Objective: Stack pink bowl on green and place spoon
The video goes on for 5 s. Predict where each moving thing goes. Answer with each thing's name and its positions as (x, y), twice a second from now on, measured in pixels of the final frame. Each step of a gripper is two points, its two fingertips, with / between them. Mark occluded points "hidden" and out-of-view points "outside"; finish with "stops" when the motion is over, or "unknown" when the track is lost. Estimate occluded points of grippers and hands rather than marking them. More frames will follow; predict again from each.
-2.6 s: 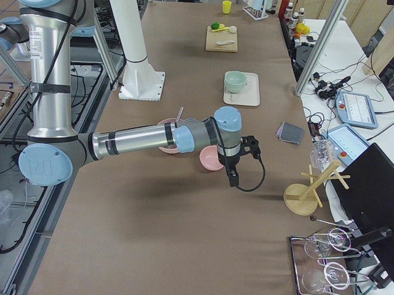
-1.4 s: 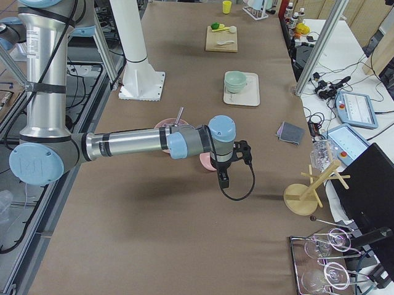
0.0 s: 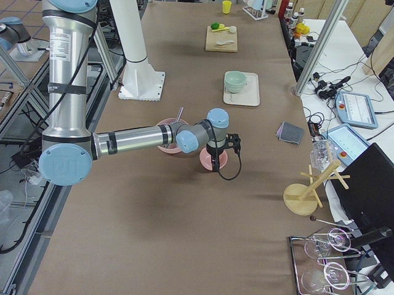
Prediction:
small pink bowl: (213, 158) (213, 158) (214, 158) (221, 134) (229, 105) (237, 76) (237, 71) (236, 72) stops
robot's left gripper: outside/(213, 0) outside/(214, 0) outside/(214, 0) outside/(215, 0) (221, 10)/(221, 15) (223, 23)/(225, 29) (225, 26)/(227, 32) (225, 33)/(227, 40) (225, 38)/(227, 44) (226, 42)/(227, 43) (230, 41)/(231, 42)
robot's right gripper: (213, 155)/(215, 171) (212, 163)/(214, 177) (214, 169)/(214, 174) (222, 153)/(223, 154) (235, 109)/(234, 110) (236, 82)/(236, 83) (234, 78)/(234, 78) (233, 78)/(233, 79) (235, 73)/(233, 80) (240, 74)/(235, 87) (244, 96)/(242, 111)

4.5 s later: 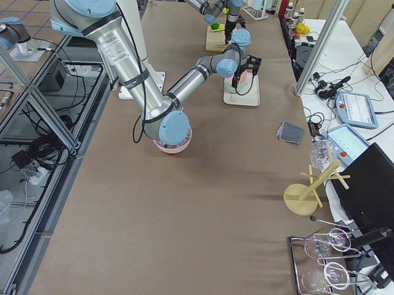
white spoon: (225, 42) (230, 42) (236, 46) (241, 51) (244, 57) (239, 68) (235, 79) (233, 81) stops
robot's left gripper: (226, 42)/(227, 43) (231, 41)/(231, 42) (234, 41)/(235, 42) (240, 44)/(241, 45) (246, 57)/(247, 59) (247, 64)/(247, 65) (247, 65)/(247, 67) (246, 58)/(247, 63) (238, 32)/(237, 38) (233, 6)/(230, 13) outside/(222, 5)
robot's right gripper: (240, 75)/(236, 88) (244, 97)/(242, 112) (241, 112)/(240, 128) (238, 123)/(238, 139) (236, 129)/(237, 145) (236, 129)/(236, 146) (236, 129)/(236, 146) (236, 128)/(237, 144) (237, 134)/(239, 151) (238, 163)/(244, 181) (232, 186)/(238, 206)

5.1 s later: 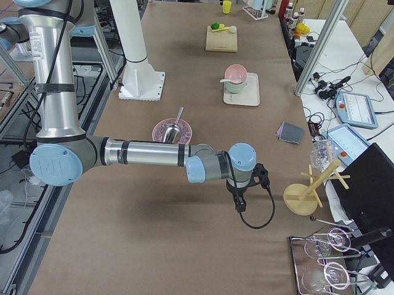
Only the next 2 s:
robot's right gripper: (232, 187)/(238, 207) (232, 190)/(238, 210) (228, 192)/(234, 213) (222, 190)/(228, 210) (221, 190)/(227, 210)

